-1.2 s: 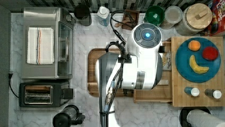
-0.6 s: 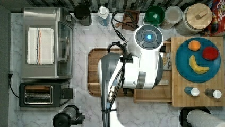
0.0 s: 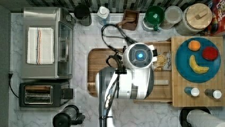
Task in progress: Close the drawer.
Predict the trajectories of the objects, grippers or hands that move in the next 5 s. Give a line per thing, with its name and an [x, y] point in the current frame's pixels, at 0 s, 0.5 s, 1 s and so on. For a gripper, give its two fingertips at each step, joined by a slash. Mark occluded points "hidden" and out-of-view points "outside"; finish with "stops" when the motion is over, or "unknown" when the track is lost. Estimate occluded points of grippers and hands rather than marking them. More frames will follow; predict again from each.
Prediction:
wooden drawer: [153, 72] [153, 72] [153, 72] [153, 72] [154, 72] [154, 72] [156, 72] [162, 72] [178, 72] [187, 72] [190, 72]
bag of chips: [157, 62] [157, 62] [157, 62] [157, 62] [157, 62] [158, 62] [160, 62] [166, 62] hidden hidden hidden
pale rectangular bar: [159, 82] [159, 82] [159, 82] [159, 82] [159, 82] [159, 82] [161, 82] [167, 82] hidden hidden hidden
gripper: [135, 65]/[121, 58] [123, 73]/[115, 71] [115, 68]/[113, 67] [114, 65]/[111, 65] [116, 71]/[114, 71] [123, 70]/[120, 71] [125, 69]/[122, 69] [131, 65]/[128, 66] [148, 67]/[145, 68] [161, 67]/[159, 67] [160, 66]/[158, 66]

